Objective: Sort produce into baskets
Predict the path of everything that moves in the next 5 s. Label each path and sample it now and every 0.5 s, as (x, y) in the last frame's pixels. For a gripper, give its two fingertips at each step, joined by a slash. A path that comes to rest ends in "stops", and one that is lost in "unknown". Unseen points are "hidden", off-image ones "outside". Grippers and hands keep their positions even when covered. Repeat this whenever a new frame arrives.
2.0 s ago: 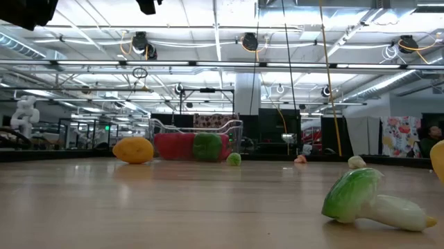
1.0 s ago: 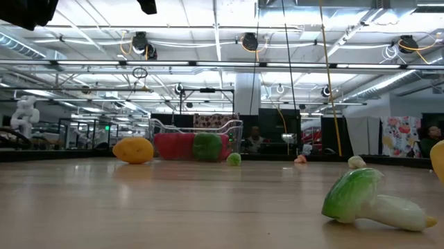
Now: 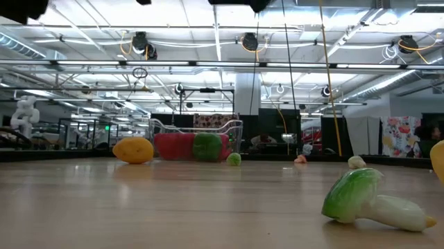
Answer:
robot's right gripper: outside/(210, 2) (246, 9)/(236, 37) (243, 5)/(235, 36) (245, 23)/(236, 49) (274, 76)/(267, 75) (277, 104)/(276, 98) (322, 137)/(336, 130) (333, 160)/(354, 152) (347, 170)/(368, 161) (346, 171)/(365, 162) (354, 169)/(365, 164)

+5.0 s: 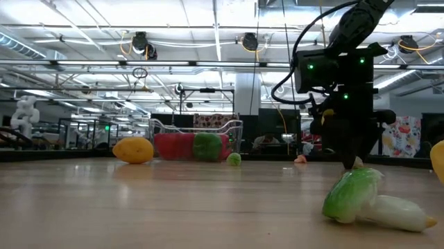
small white garlic: (354, 163) (348, 161) (342, 158) (265, 91) (219, 33) hidden hidden hidden hidden hidden hidden
robot's right gripper: (354, 169)/(365, 164) (357, 168)/(363, 165) (340, 162)/(347, 160) (245, 86)/(250, 91) (201, 1)/(203, 8) outside outside outside outside outside outside

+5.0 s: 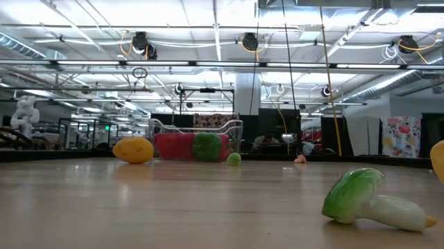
robot's right gripper: outside outside outside outside outside outside outside outside outside outside/(403, 5) outside/(411, 138)

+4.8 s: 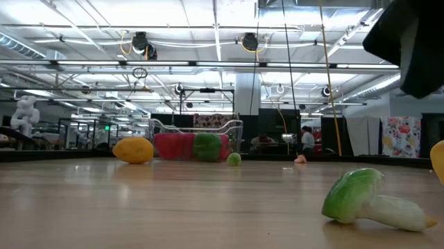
green vegetable with white stalk: (373, 203) (373, 203) (373, 203) (371, 203) (370, 203) (368, 202) (288, 87) hidden hidden hidden hidden
robot's right gripper: outside/(420, 92) outside/(397, 190) outside/(384, 192) (436, 234)/(377, 214) (411, 227)/(384, 217) (404, 215)/(385, 209) (349, 131)/(337, 133) outside outside outside outside

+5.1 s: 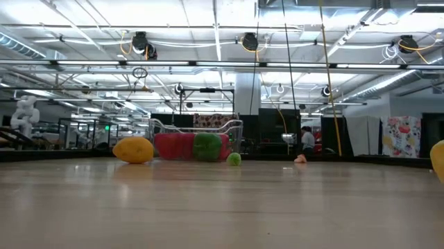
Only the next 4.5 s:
robot's left gripper: outside outside outside outside outside outside outside (143, 48)/(133, 36) (129, 112)/(119, 105) (120, 152)/(110, 155)

